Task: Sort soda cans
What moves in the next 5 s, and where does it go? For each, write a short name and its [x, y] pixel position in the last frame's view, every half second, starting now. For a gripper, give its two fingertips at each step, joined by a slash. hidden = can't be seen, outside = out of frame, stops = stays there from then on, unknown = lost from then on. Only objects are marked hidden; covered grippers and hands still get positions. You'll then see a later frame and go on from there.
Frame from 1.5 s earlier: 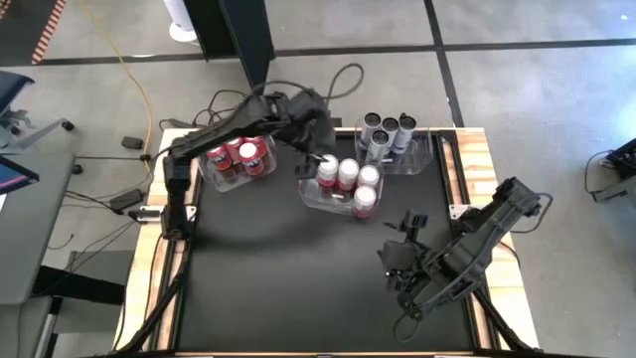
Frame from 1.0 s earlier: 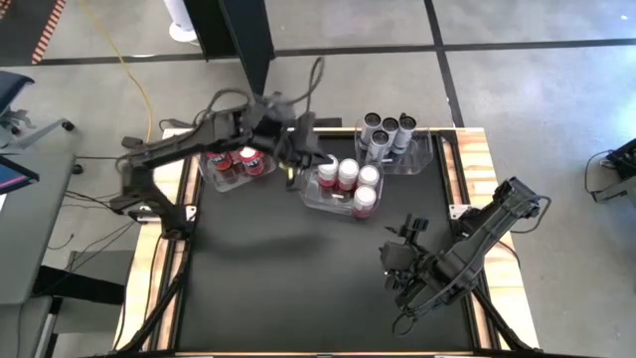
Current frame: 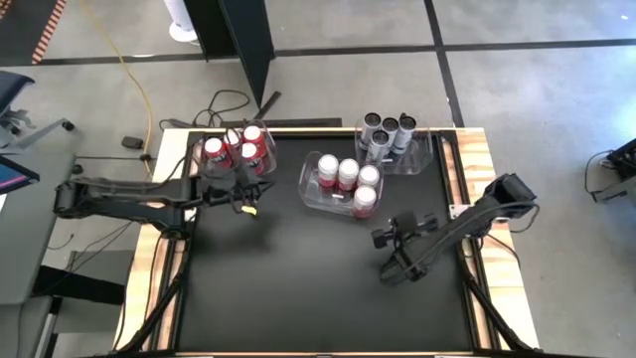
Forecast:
robot's left gripper: [276, 181]/[276, 181] [275, 180]/[275, 180] [274, 179]/[274, 179] [284, 191]/[285, 194] [295, 189]/[298, 201] [302, 189]/[305, 201] [297, 197]/[298, 209] [294, 187]/[295, 199] stops
robot's right gripper: [394, 214]/[395, 214] [400, 208]/[400, 208] [390, 200]/[390, 200] [389, 201]/[389, 201] [389, 207]/[389, 207] [390, 203]/[390, 203] [390, 210]/[390, 210] [393, 216]/[393, 216] [396, 210]/[396, 210] [378, 206]/[378, 206] [370, 202]/[370, 202]

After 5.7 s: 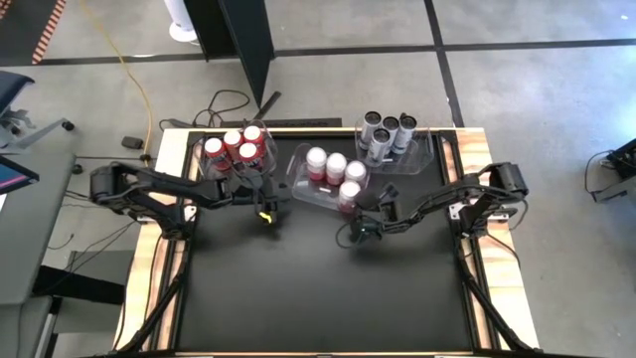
clear bin with pink-and-white cans: [327, 179] [321, 178] [317, 179] [314, 178] [314, 178] [314, 173] [315, 166] [315, 158] [316, 152] stops
robot's left gripper: [290, 187]/[292, 199] [282, 185]/[284, 197] [275, 195]/[277, 207] [284, 210]/[283, 223] [301, 221]/[297, 234] [302, 217]/[300, 229] [293, 208]/[291, 222] [291, 207]/[290, 220] [288, 204]/[288, 217] [280, 205]/[281, 217] [256, 210]/[259, 219]
robot's right gripper: [362, 193]/[362, 193] [357, 188]/[357, 188] [355, 190]/[355, 190] [350, 183]/[350, 183] [349, 197]/[349, 197] [333, 215]/[333, 215] [339, 198]/[339, 198] [343, 183]/[343, 183] [348, 170]/[348, 170] [353, 161]/[353, 161] [351, 165]/[351, 165]

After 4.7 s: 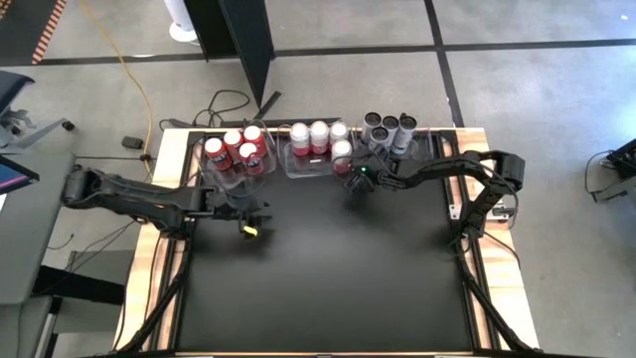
robot's left gripper: [272, 205]/[274, 216] [251, 213]/[254, 222] [234, 210]/[240, 217] [226, 189]/[234, 194] [223, 174]/[232, 178] [228, 170]/[237, 175] [232, 174]/[241, 179] [251, 174]/[258, 181] [282, 183]/[286, 192] [292, 174]/[297, 182] [284, 167]/[291, 174]
robot's right gripper: [354, 160]/[354, 160] [348, 171]/[348, 171] [344, 178]/[344, 178] [343, 179]/[343, 179] [344, 179]/[344, 179] [344, 179]/[344, 179] [329, 188]/[329, 188] [329, 178]/[329, 178] stops

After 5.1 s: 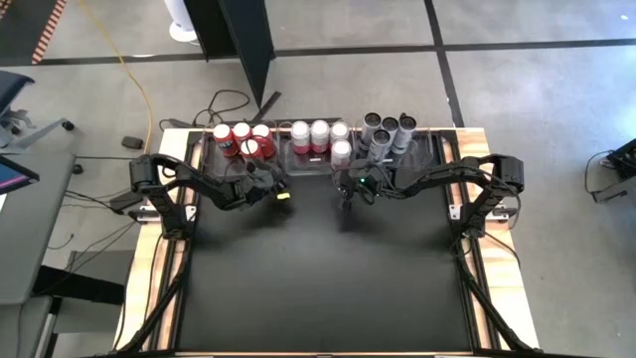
robot's left gripper: [282, 165]/[289, 171] [280, 163]/[288, 170] [293, 179]/[299, 187] [290, 168]/[296, 177] [289, 163]/[295, 171] [294, 176]/[299, 184] [290, 182]/[295, 190] [282, 172]/[286, 182] [243, 175]/[247, 186] [243, 184]/[245, 195] [244, 189]/[246, 200]
robot's right gripper: [330, 177]/[330, 177] [331, 180]/[331, 180] [338, 170]/[338, 170] [342, 164]/[342, 164] [342, 165]/[342, 165] [347, 162]/[347, 162] [357, 178]/[357, 178] [345, 193]/[345, 193] [323, 216]/[323, 216] [361, 210]/[361, 210] [377, 218]/[377, 218]

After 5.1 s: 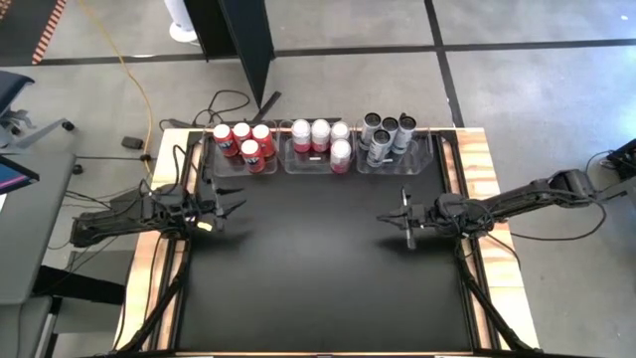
robot's right gripper: [376, 219]/[376, 219] [382, 214]/[382, 214] [396, 214]/[396, 214] stops

